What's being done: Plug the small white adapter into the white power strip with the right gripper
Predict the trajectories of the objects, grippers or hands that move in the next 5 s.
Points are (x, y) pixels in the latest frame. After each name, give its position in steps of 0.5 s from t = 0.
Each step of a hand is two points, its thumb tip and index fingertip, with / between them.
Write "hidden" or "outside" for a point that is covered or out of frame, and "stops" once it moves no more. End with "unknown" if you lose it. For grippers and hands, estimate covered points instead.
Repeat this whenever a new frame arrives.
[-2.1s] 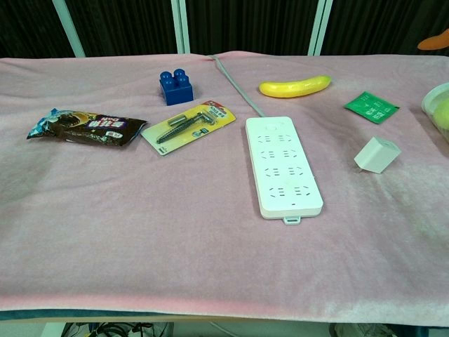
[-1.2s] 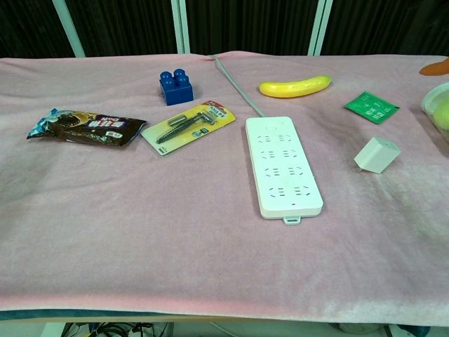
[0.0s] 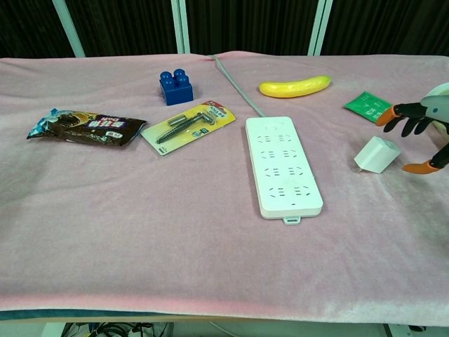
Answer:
small white adapter: (377, 155) (377, 155) (377, 155) (370, 149) (342, 130) (310, 125) (301, 130) (303, 133) (303, 134) (300, 135) (299, 134)
right robot hand: (403, 168)/(377, 124) (382, 161)/(366, 143) (374, 160)/(361, 145) (365, 154)/(354, 142) (336, 137)/(322, 126) (305, 130)/(291, 122) (295, 136)/(284, 127) (297, 139)/(287, 129) (296, 140)/(286, 131) (294, 141)/(284, 132) (293, 140)/(283, 131)

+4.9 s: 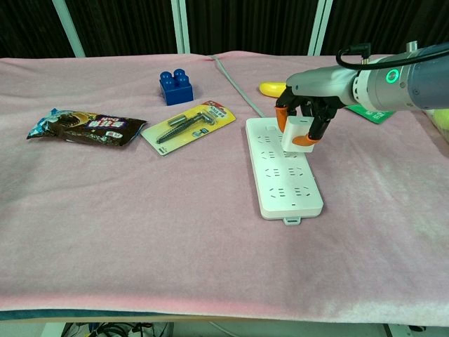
small white adapter: (299, 134) (299, 134) (300, 135) (300, 137) (301, 141) (301, 147) (299, 151) stops
white power strip: (283, 168) (283, 168) (284, 168) (284, 169) (285, 171) (285, 175) (285, 179) stops
right robot hand: (293, 140)/(283, 131) (293, 140)/(283, 131) (293, 142)/(284, 133) (294, 143)/(284, 134) (295, 148)/(285, 138) (295, 155)/(284, 145) (293, 162)/(282, 152) (294, 170)/(276, 150) (302, 172)/(265, 130) (337, 112)/(299, 58) outside

